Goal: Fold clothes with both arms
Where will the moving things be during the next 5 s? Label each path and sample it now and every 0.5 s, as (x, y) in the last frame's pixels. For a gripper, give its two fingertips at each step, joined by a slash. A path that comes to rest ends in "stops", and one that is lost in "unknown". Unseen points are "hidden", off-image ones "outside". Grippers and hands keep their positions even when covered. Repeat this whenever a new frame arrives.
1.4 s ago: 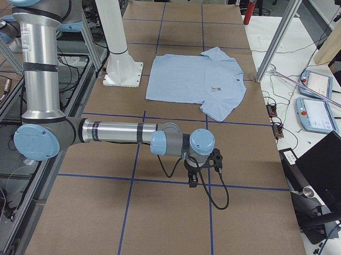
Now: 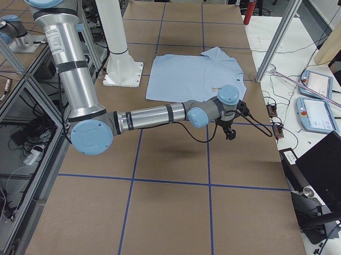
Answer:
robot's right gripper: (217, 125)/(227, 138) (222, 109)/(230, 120) (221, 106)/(228, 116) (223, 110)/(230, 120) (218, 112)/(224, 122) (219, 116)/(222, 122) (220, 119)/(221, 121) (220, 119)/(220, 119) (221, 109)/(221, 109) (215, 93)/(215, 94) (221, 89)/(221, 89)

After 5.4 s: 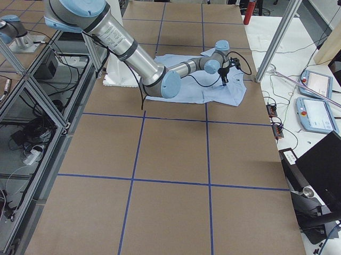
robot's left gripper: (212, 0)/(209, 5) outside/(209, 4) (214, 3)/(212, 8) (214, 24)/(214, 28) (214, 39)/(217, 44) (214, 44)/(217, 49) (214, 45)/(216, 50) (214, 47)/(216, 50) (215, 47)/(216, 50) (216, 48)/(216, 48) (216, 52)/(216, 52)
robot's right gripper: (224, 85)/(224, 85) (226, 83)/(226, 84) (224, 77)/(226, 84) (217, 71)/(218, 80) (217, 76)/(217, 86) (217, 77)/(217, 87) (217, 78)/(217, 88) (217, 78)/(217, 88) (217, 78)/(217, 88) (216, 80)/(216, 90) (216, 83)/(216, 93)

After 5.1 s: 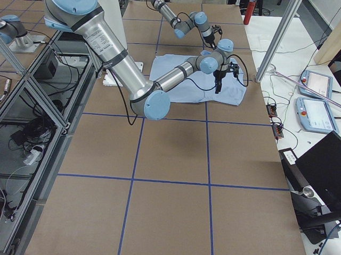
robot's left gripper: (217, 56)/(217, 56) (218, 67)/(218, 67) (217, 65)/(220, 70) (208, 59)/(210, 64) (197, 42)/(197, 48) (194, 37)/(194, 42) stops
robot's right gripper: (216, 83)/(216, 93) (215, 85)/(216, 95) (214, 87)/(215, 97) (201, 83)/(202, 93) (176, 80)/(174, 91) (160, 85)/(158, 95) (157, 91)/(155, 101) (155, 94)/(153, 103) (153, 94)/(150, 103) (150, 96)/(149, 102) (149, 98)/(149, 99)

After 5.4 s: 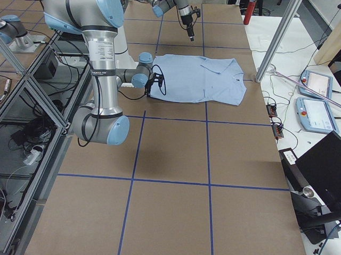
robot's left gripper: (193, 37)/(192, 41) (182, 42)/(183, 47) (165, 51)/(167, 56) (161, 52)/(164, 57) (160, 51)/(163, 57) (158, 53)/(160, 58) (156, 55)/(158, 59) (156, 57)/(157, 59) (157, 58)/(157, 58) (157, 56)/(157, 57) (156, 52)/(156, 52)
robot's right gripper: (149, 96)/(149, 96) (151, 86)/(151, 86) (154, 84)/(154, 85) (156, 84)/(156, 84) (157, 84)/(157, 84) (157, 84)/(157, 84) stops

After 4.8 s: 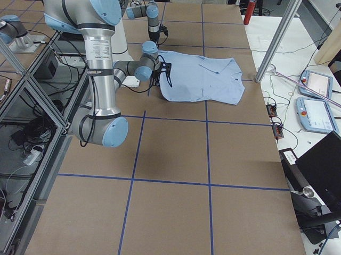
light blue t-shirt: (198, 78) (198, 78) (192, 77) (186, 76) (185, 76) (188, 76) (191, 76) (195, 76) (199, 75) (201, 75) (202, 75)
robot's left gripper: (156, 53)/(156, 53) (155, 52)/(156, 52) (148, 51)/(148, 51) (139, 46)/(140, 46) (140, 45)/(140, 45) (149, 43)/(149, 44) (164, 40)/(164, 40) (185, 38)/(185, 38) (200, 41)/(200, 42) (206, 46)/(206, 46) (208, 47)/(208, 47)
robot's right gripper: (158, 85)/(158, 86) (157, 88)/(157, 89) (153, 90)/(153, 90) (143, 89)/(143, 89) (141, 89)/(141, 89) (156, 87)/(156, 87) (183, 86)/(183, 86) (201, 83)/(201, 84) (213, 85)/(213, 85) (220, 88)/(220, 88) (223, 90)/(222, 90)

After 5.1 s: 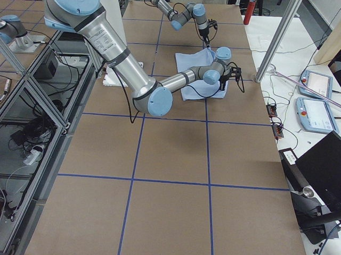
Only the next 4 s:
robot's left gripper: (208, 47)/(208, 47) (209, 47)/(209, 48) (208, 43)/(211, 48) (209, 39)/(212, 45) (209, 37)/(212, 42) (208, 36)/(211, 42) (207, 38)/(210, 42) stops
robot's right gripper: (223, 90)/(223, 90) (223, 88)/(223, 90) (224, 85)/(223, 95) (207, 86)/(205, 97) (191, 91)/(190, 101) (188, 96)/(187, 102) (180, 100)/(180, 100) (179, 98)/(179, 98) (183, 91)/(182, 99)

